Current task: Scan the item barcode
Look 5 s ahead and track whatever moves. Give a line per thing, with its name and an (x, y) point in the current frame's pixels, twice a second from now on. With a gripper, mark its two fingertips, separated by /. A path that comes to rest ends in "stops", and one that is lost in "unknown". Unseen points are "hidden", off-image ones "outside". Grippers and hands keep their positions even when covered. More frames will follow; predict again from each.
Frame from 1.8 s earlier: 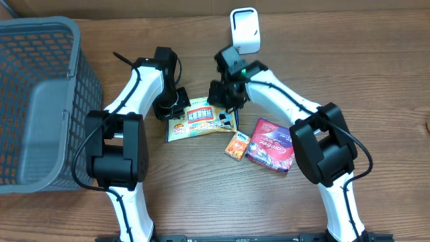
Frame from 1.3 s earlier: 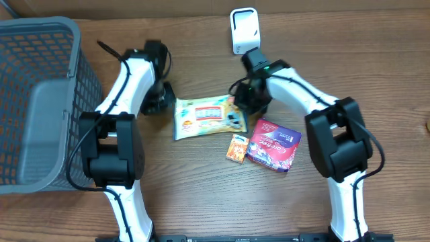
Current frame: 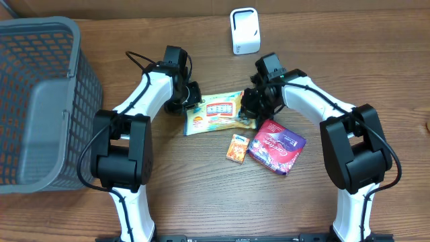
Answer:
pale yellow wipes packet: (219, 112) (196, 109) (196, 109) (203, 110) (220, 112) (228, 114) (227, 113) (232, 111) (243, 108) (245, 109) (242, 106)
robot's left gripper: (192, 106)/(192, 106) (164, 95)/(164, 95) (168, 91)/(168, 91) (166, 103)/(166, 103) (165, 103)/(165, 103) (167, 101)/(168, 100) stops
robot's right gripper: (242, 115)/(242, 115) (260, 119)/(260, 119) (224, 87)/(224, 87) (207, 114)/(207, 114) (243, 107)/(243, 107) (224, 96)/(251, 107) (220, 103)/(245, 119) (232, 108)/(235, 109) (246, 103)/(246, 103) (234, 99)/(259, 111) (238, 100)/(248, 105)

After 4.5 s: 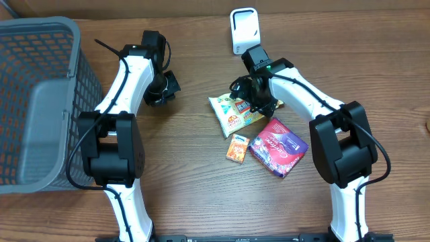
pale yellow wipes packet: (245, 109) (242, 106) (238, 103) (231, 85) (245, 65) (256, 44) (245, 21) (244, 21) (301, 23) (372, 25) (414, 68)
robot's left gripper: (167, 101)/(169, 100) (167, 101)/(169, 100) (167, 101)/(169, 100) (166, 102)/(169, 100) (155, 107)/(182, 94) stops
robot's right gripper: (234, 99)/(259, 111) (238, 100)/(248, 105) (239, 99)/(239, 99) (233, 84)/(233, 84) (241, 70)/(241, 70) (262, 42)/(262, 42) (259, 8)/(259, 8) (261, 16)/(261, 16) (271, 16)/(271, 16) (399, 18)/(399, 18) outside

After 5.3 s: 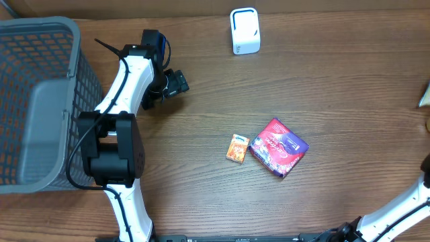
small orange tissue pack: (237, 148) (237, 148) (237, 148) (237, 148) (237, 148) (237, 148) (237, 148) (239, 149) (230, 134) stops
robot's right gripper: outside outside (385, 35)/(404, 57) (279, 93)/(307, 96) (248, 118)/(274, 114) (223, 124)/(241, 123) (234, 147)/(251, 147) (237, 146)/(253, 146) (230, 128)/(240, 128) (243, 101)/(253, 101) (220, 136)/(232, 133)

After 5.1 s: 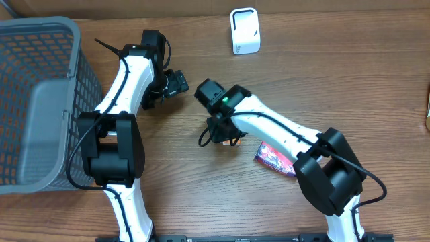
small orange tissue pack: (231, 132) (231, 132) (232, 132) (236, 132) hidden hidden hidden hidden hidden (260, 119) (260, 119)
robot's right gripper: (221, 136)/(233, 133) (241, 123)/(252, 123) (231, 138)/(242, 139) (248, 131)/(248, 131) (274, 113)/(274, 113) (280, 115)/(280, 115) (265, 118)/(266, 117) (247, 127)/(255, 125) (251, 110)/(262, 110) (244, 115)/(253, 114) (253, 119)/(257, 118)

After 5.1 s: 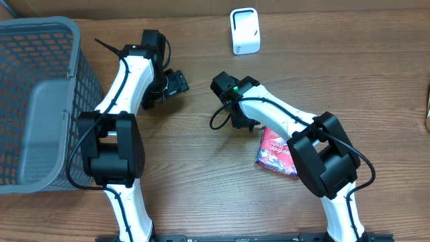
small orange tissue pack: (260, 119) (235, 115) (209, 119) (212, 131) (215, 130) (215, 129) (215, 129) (214, 128) (226, 95) (234, 85) (240, 83)
robot's right gripper: (256, 119)/(256, 119) (227, 104)/(227, 104) (206, 127)/(206, 127) (226, 125)/(234, 128) (233, 116)/(241, 117) (218, 129)/(225, 128) (221, 132)/(226, 131) (221, 132)/(222, 132) (236, 100)/(236, 100) (239, 85)/(239, 85) (242, 83)/(242, 83)

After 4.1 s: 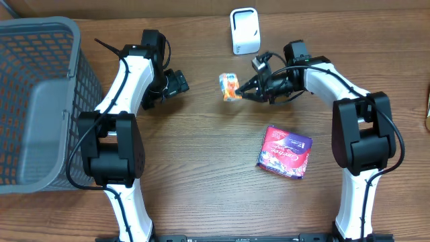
small orange tissue pack: (230, 87) (235, 85) (241, 82) (254, 73) (250, 22) hidden hidden (288, 4) hidden hidden hidden
robot's right gripper: (236, 95)/(236, 95) (240, 84)/(240, 84) (242, 83)/(242, 83) (264, 80)/(264, 80) (259, 27)/(259, 27) (259, 23)/(259, 23) (255, 27)/(255, 27) (320, 14)/(320, 14) outside outside outside

